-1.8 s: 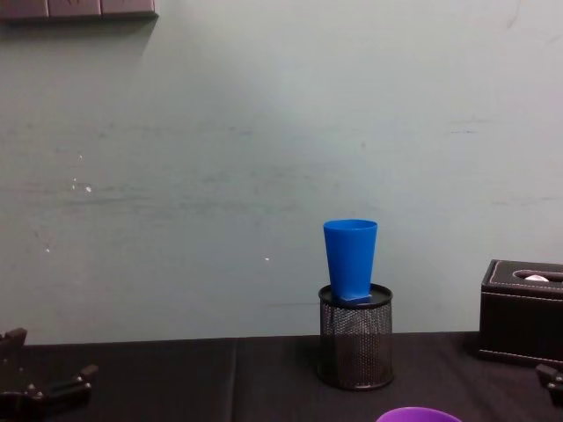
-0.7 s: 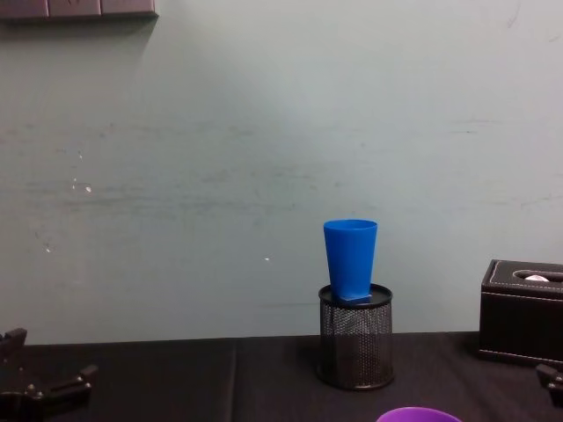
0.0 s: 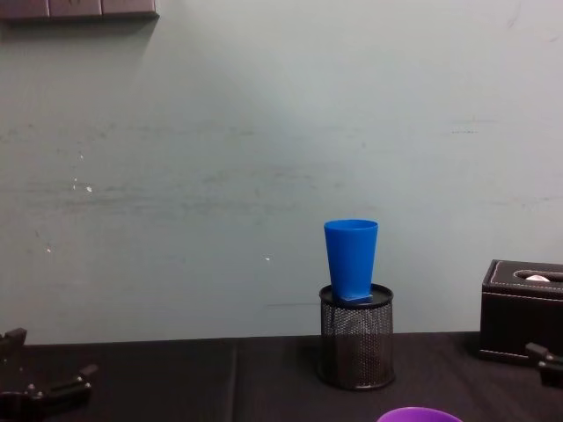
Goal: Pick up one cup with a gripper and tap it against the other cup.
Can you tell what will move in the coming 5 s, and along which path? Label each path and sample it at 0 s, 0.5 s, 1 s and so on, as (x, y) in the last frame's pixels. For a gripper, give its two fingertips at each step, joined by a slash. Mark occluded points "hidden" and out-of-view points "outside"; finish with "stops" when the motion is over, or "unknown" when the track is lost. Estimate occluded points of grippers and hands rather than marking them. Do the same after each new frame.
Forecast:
purple plastic cup: (417, 420) (417, 420) (417, 420) (417, 420) (417, 420) (417, 420) (417, 420) (417, 420) (416, 420) (413, 420) (411, 406)
right gripper: (530, 349)/(561, 320) (552, 362)/(561, 332) outside outside outside (422, 420)/(463, 420) (396, 420)/(437, 420) (392, 420)/(434, 420) (388, 420)/(427, 420) (385, 420)/(420, 420) (382, 402)/(417, 399)

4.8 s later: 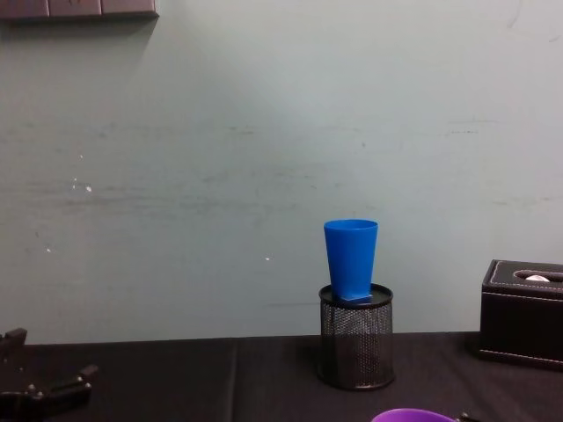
purple plastic cup: (412, 420) (410, 381) (409, 340) (407, 299) (407, 294) stops
right gripper: (384, 420)/(419, 420) (379, 372)/(415, 365) (374, 322)/(412, 307) (369, 273)/(408, 250) (368, 268)/(408, 245) stops

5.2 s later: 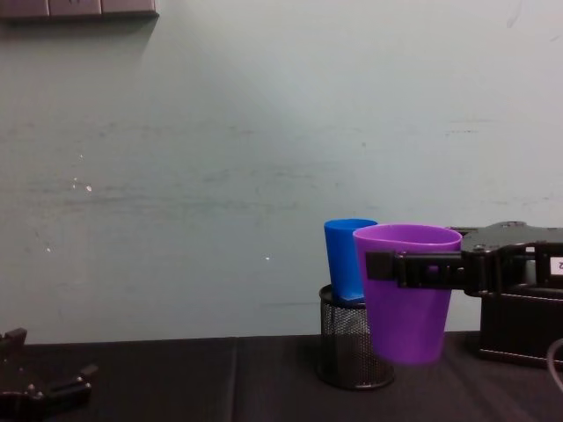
purple plastic cup: (407, 292) (407, 292) (408, 292) (406, 292) (393, 290) (383, 281) (386, 282) (381, 279) (376, 269) (372, 270) (370, 269)
right gripper: (369, 266)/(408, 243) (369, 266)/(408, 243) (369, 266)/(409, 243) (369, 266)/(409, 244) (357, 265)/(397, 249) (349, 257)/(389, 245) (354, 259)/(392, 248) (349, 255)/(387, 244) (346, 247)/(383, 237) (342, 248)/(379, 238) (340, 247)/(376, 238)

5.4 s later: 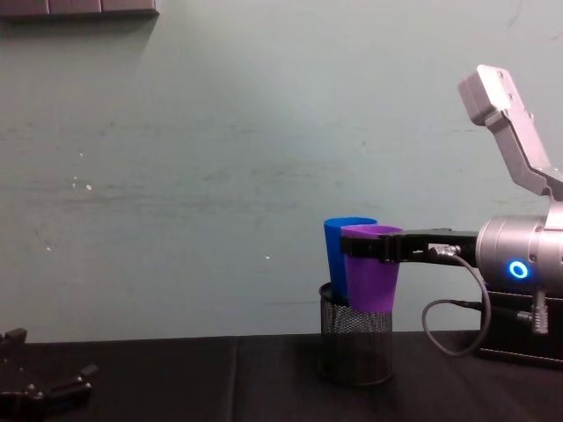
purple plastic cup: (371, 267) (373, 266) (372, 266) (372, 266) (372, 266) (372, 266) (372, 266) (371, 260) (372, 257) (369, 251) (368, 251)
right gripper: (342, 245)/(378, 236) (343, 244)/(379, 236) (342, 245)/(378, 236) (342, 245)/(378, 236) (342, 246)/(378, 237) (342, 246)/(378, 237) (342, 246)/(378, 237) (341, 239)/(377, 230) (342, 236)/(378, 228) (340, 230)/(375, 222) (339, 230)/(374, 222)

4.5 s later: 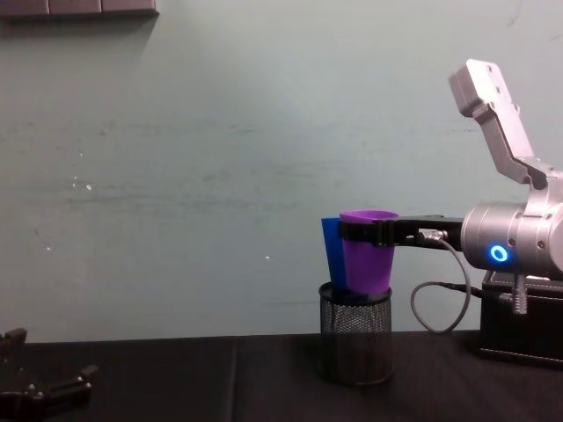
purple plastic cup: (369, 251) (368, 251) (368, 251) (368, 251) (368, 251) (368, 251) (368, 251) (367, 250) (366, 248) (375, 255) (384, 263)
right gripper: (340, 230)/(375, 222) (339, 230)/(374, 222) (339, 230)/(374, 222) (339, 230)/(374, 222) (339, 230)/(374, 222) (339, 230)/(374, 222) (339, 230)/(374, 222) (338, 229)/(373, 221) (337, 226)/(372, 217) (344, 233)/(381, 222) (351, 239)/(391, 227)

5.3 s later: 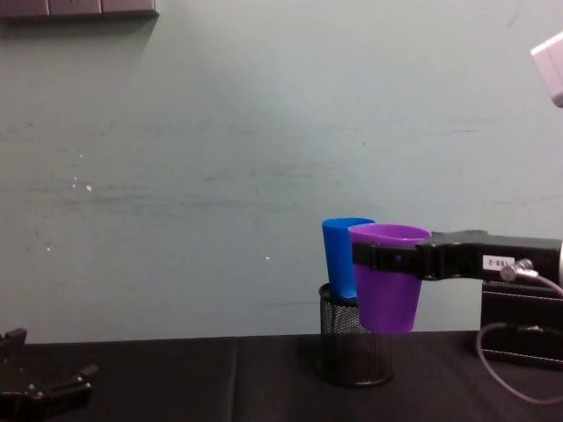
purple plastic cup: (389, 277) (392, 287) (390, 293) (391, 293) (391, 293) (391, 293) (391, 312) (396, 361) (403, 397) (406, 411) (409, 420)
right gripper: (355, 253)/(395, 238) (357, 263)/(398, 247) (354, 268)/(394, 251) (355, 268)/(395, 251) (355, 268)/(396, 251) (355, 268)/(396, 251) (354, 288)/(395, 269) (360, 343)/(400, 317) (368, 386)/(406, 355) (372, 403)/(410, 370) (375, 414)/(413, 380)

